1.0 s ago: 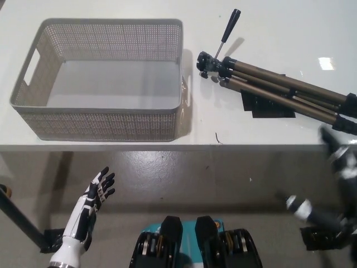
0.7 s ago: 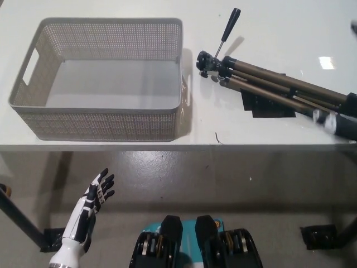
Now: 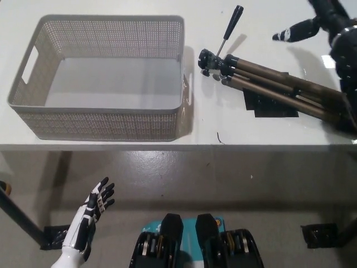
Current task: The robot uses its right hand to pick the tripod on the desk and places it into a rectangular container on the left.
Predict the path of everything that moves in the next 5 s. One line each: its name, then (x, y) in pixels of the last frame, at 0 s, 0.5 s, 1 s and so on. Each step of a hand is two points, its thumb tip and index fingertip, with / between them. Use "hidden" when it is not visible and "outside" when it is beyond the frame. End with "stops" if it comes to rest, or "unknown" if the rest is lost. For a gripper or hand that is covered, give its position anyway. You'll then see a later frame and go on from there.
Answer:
bronze and black tripod: (283, 88) (283, 88) (283, 88) (289, 94) (297, 85) (301, 65) (294, 49) (255, 15) (175, 30) (156, 56) (152, 61)
left robot hand: (94, 195)/(107, 179) (93, 205)/(108, 189) (95, 209)/(110, 193) (95, 210)/(110, 193) (95, 205)/(110, 189) (95, 205)/(111, 188) (95, 206)/(111, 189) (96, 207)/(111, 191) (101, 211)/(116, 194) (112, 213)/(128, 197) (126, 211)/(142, 196)
right robot hand: (273, 37)/(296, 0) (262, 88)/(268, 37) (271, 108)/(276, 64) (271, 111)/(281, 76) (279, 98)/(293, 66) (287, 74)/(306, 50) (272, 46)/(297, 26) (234, 8)/(260, 4) (143, 21)/(165, 0) (129, 57)/(142, 24) (128, 54)/(136, 15)

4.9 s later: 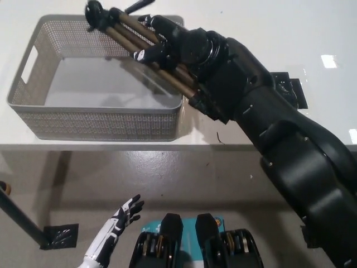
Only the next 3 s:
bronze and black tripod: (157, 56) (133, 79) stops
left robot hand: (123, 212)/(139, 196) (137, 209)/(153, 195) (140, 213)/(157, 199) (139, 215)/(155, 201) (135, 217)/(151, 203) (127, 214)/(142, 199) (122, 214)/(136, 199)
right robot hand: (132, 55)/(139, 19) (115, 47)/(127, 0) (116, 10)/(150, 0) (226, 55)/(267, 31) (278, 215)/(301, 169) (286, 232)/(275, 215) (287, 224)/(276, 209)

